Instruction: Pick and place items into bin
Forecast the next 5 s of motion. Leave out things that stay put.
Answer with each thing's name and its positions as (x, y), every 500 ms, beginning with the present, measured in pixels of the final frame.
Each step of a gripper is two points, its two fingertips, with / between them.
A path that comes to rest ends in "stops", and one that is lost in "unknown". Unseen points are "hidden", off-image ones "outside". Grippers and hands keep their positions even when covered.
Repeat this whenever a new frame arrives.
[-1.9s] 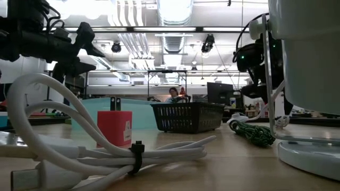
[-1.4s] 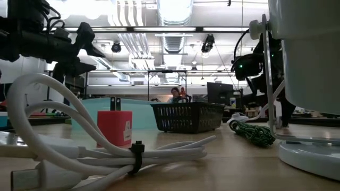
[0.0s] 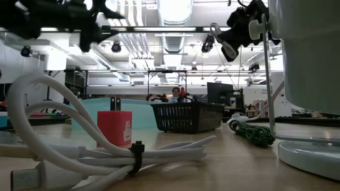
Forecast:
coiled white cable: (223, 41) (220, 39) (219, 37) (218, 35) (216, 31) (215, 32) (214, 34) (213, 34) (211, 31) (192, 41) (160, 58)
robot's left gripper: (122, 29)/(127, 17) (164, 23)/(169, 12) (198, 29)/(203, 18) (204, 33)/(209, 22) (203, 34)/(208, 23) (204, 28)/(208, 17) (206, 30)/(209, 20) (207, 25)/(209, 22) (205, 22)/(206, 21) (197, 29)/(197, 28) (163, 52)/(164, 51)
robot's right gripper: (216, 47)/(215, 47) (213, 44)/(213, 45) (212, 42)/(212, 43) (212, 42)/(212, 43) (209, 35)/(209, 35) (208, 42)/(208, 42) (207, 40)/(207, 40) (208, 38)/(207, 39) (208, 34)/(207, 38) (210, 35)/(207, 41) (210, 38)/(208, 43)

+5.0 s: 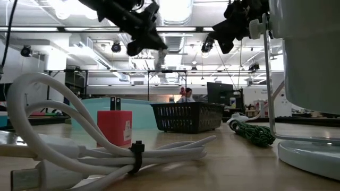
coiled white cable: (160, 58) (139, 76) (123, 88) (133, 93) hidden hidden hidden hidden hidden hidden hidden
white desk lamp: (308, 86) (308, 86) (308, 86) (308, 86) (308, 86) (308, 86) (307, 87) (306, 87) (305, 87) (302, 88) (300, 88)
robot's left gripper: (163, 52)/(164, 51) (144, 78)/(145, 78) (134, 84)/(135, 83) (134, 85)/(137, 82) (133, 86)/(139, 81) (137, 84)/(143, 79) stops
robot's right gripper: (210, 38)/(208, 43) (210, 39)/(208, 43) (210, 39)/(208, 42) (211, 40)/(209, 43) (208, 47)/(207, 51) (201, 79)/(205, 87) (207, 107)/(214, 114) (213, 117)/(220, 121) (210, 119)/(217, 122) (214, 127)/(222, 131) (215, 127)/(222, 131)

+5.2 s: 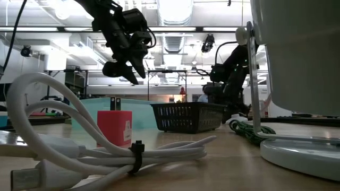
flat white box: hidden hidden hidden hidden hidden (215, 102) (213, 92) (211, 83) (208, 74) stops
robot's left gripper: (137, 84)/(143, 78) (137, 84)/(143, 78) (137, 84)/(143, 78) (137, 84)/(143, 78) (137, 84)/(143, 78) (137, 84)/(143, 78) (137, 84)/(143, 78) (166, 63)/(171, 55) (191, 52)/(194, 42) (195, 62)/(197, 52) (192, 64)/(195, 56)
robot's right gripper: (214, 127)/(220, 130) (215, 128)/(219, 130) (214, 131)/(218, 134) (223, 135)/(223, 135) (223, 130)/(223, 130) (220, 120)/(220, 120) (216, 101)/(216, 101) (214, 86)/(214, 86) (210, 86)/(210, 86) stops

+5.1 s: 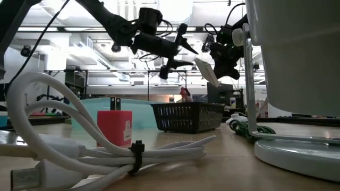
flat white box: (207, 72) (207, 72) (206, 72) (205, 72) (205, 73) (205, 72) (205, 64) (205, 57) (202, 56) (195, 66) (188, 76)
robot's left gripper: (193, 63)/(196, 55) (194, 66)/(198, 58) (194, 66)/(198, 58) (195, 64)/(198, 56) (200, 69)/(203, 61) (200, 68)/(202, 65) (201, 65)/(202, 64) (202, 58)/(203, 57) (199, 57)/(199, 56) (187, 72)/(188, 71) (185, 78)/(185, 77)
robot's right gripper: (210, 86)/(210, 86) (210, 86)/(210, 86) (209, 86)/(209, 86) (209, 86)/(209, 86) (207, 86)/(207, 86) (209, 87)/(209, 87) (216, 83)/(217, 84) (221, 78)/(223, 81) stops

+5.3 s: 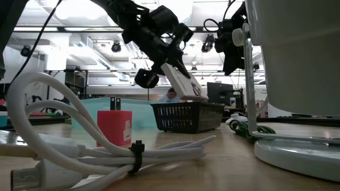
flat white box: (184, 82) (187, 85) (191, 88) (190, 94) (187, 100) (185, 106) (186, 111) (187, 115) (189, 119) stops
robot's left gripper: (186, 81)/(187, 80) (189, 83)/(190, 82) (190, 86)/(193, 83) (187, 90)/(196, 79) (181, 92)/(192, 79) (177, 93)/(188, 82) (175, 78)/(184, 69) (136, 76)/(142, 72) (101, 86)/(110, 87) (84, 98)/(95, 101) (84, 99)/(93, 101)

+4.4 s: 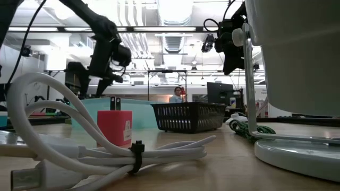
robot's left gripper: (84, 96)/(95, 99) (83, 99)/(95, 101) (80, 99)/(81, 99) (63, 110)/(60, 112) (70, 113)/(64, 114) (66, 118)/(59, 119) (72, 115)/(65, 116) (75, 116)/(68, 118) (73, 117)/(66, 119) (72, 121)/(67, 123) (82, 121)/(82, 122)

